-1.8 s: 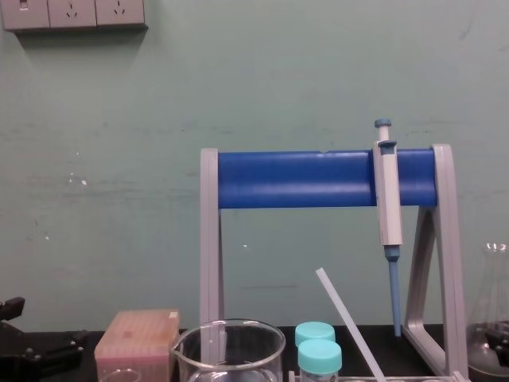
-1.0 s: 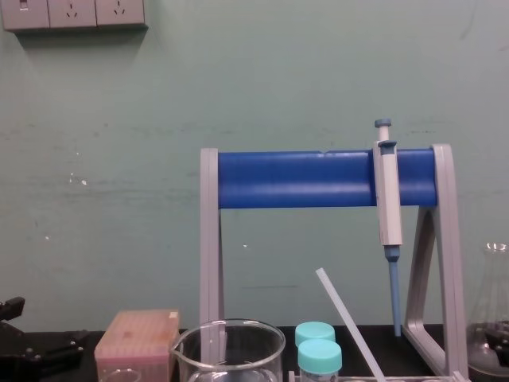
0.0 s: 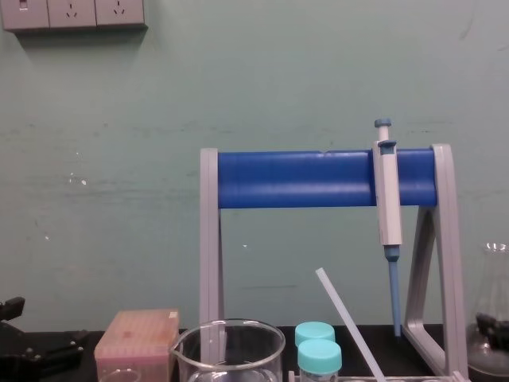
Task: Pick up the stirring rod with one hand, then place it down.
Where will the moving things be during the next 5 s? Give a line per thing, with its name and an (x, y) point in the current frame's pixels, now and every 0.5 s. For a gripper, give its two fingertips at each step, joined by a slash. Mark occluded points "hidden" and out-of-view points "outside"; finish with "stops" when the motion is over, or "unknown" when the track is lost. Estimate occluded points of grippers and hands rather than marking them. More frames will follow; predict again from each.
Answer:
white stirring rod: (377, 371) (377, 371) (377, 371) (377, 371) (377, 371) (377, 371) (377, 371) (377, 365) (381, 334) (409, 282) (438, 231)
right black gripper: (491, 337)/(479, 322) (387, 267)/(439, 259) (334, 290)/(381, 275) (296, 308)/(341, 287) (287, 314)/(332, 290) (290, 312)/(327, 292) (300, 307)/(318, 296) (310, 297)/(316, 293) (322, 259)/(329, 255) (358, 204)/(366, 200) (394, 150)/(403, 146)

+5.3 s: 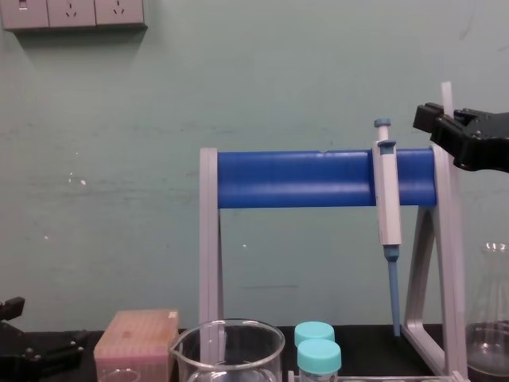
white stirring rod: (455, 201) (453, 207) (451, 210) (449, 212) (448, 213) (447, 214) (441, 214) (413, 231) (397, 268) (391, 298) (388, 323)
right black gripper: (416, 117)/(425, 113) (414, 123)/(423, 119) (411, 126)/(421, 122) (409, 127)/(418, 123) (408, 128)/(417, 124) (407, 129)/(417, 125) (402, 130)/(412, 126) (375, 145)/(384, 142) (354, 182)/(363, 179) (347, 212)/(355, 208) (341, 236)/(349, 232)

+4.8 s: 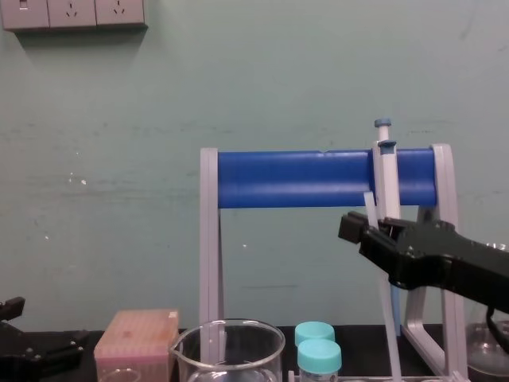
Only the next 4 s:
white stirring rod: (387, 314) (390, 336) (392, 353) (390, 360) (383, 362) (377, 371) stops
right black gripper: (340, 227)/(348, 223) (343, 249)/(351, 245) (344, 267)/(352, 263) (341, 275)/(351, 270) (333, 276)/(353, 266) (337, 282)/(368, 265) (406, 294)/(416, 280) (474, 306)/(464, 294) (475, 328)/(465, 317)

